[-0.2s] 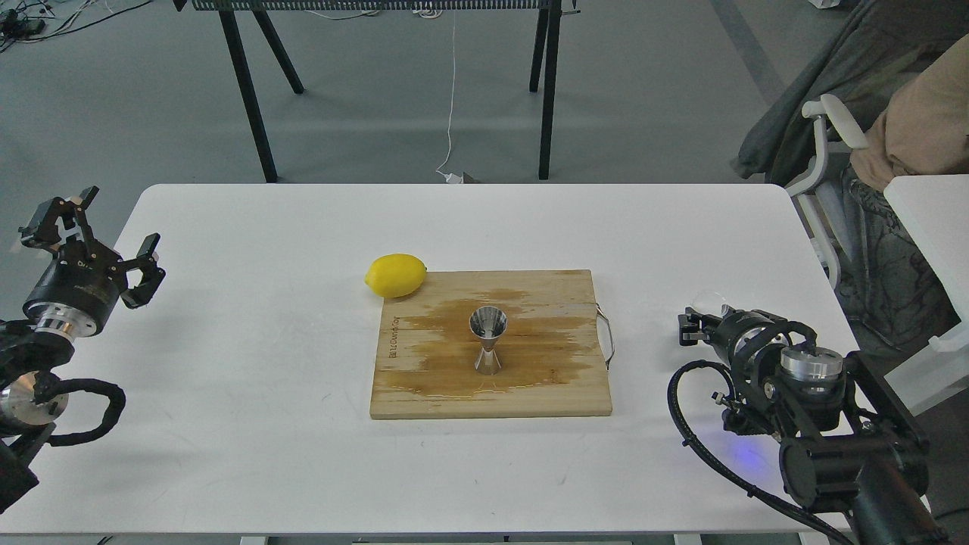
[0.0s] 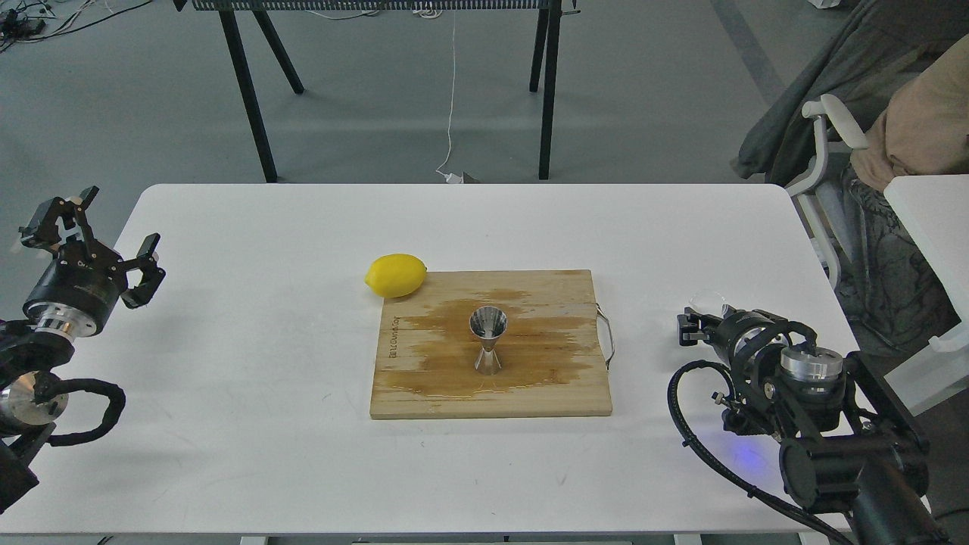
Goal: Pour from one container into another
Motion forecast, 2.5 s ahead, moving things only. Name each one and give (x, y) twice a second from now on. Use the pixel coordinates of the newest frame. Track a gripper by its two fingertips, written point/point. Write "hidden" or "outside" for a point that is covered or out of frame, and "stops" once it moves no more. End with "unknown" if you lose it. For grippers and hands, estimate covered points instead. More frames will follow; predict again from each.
robot's right gripper: (729, 307)/(690, 308) (740, 307)/(683, 310) (740, 287)/(682, 290) (779, 199)/(711, 211) (807, 77)/(726, 122) (847, 139)/(766, 169)

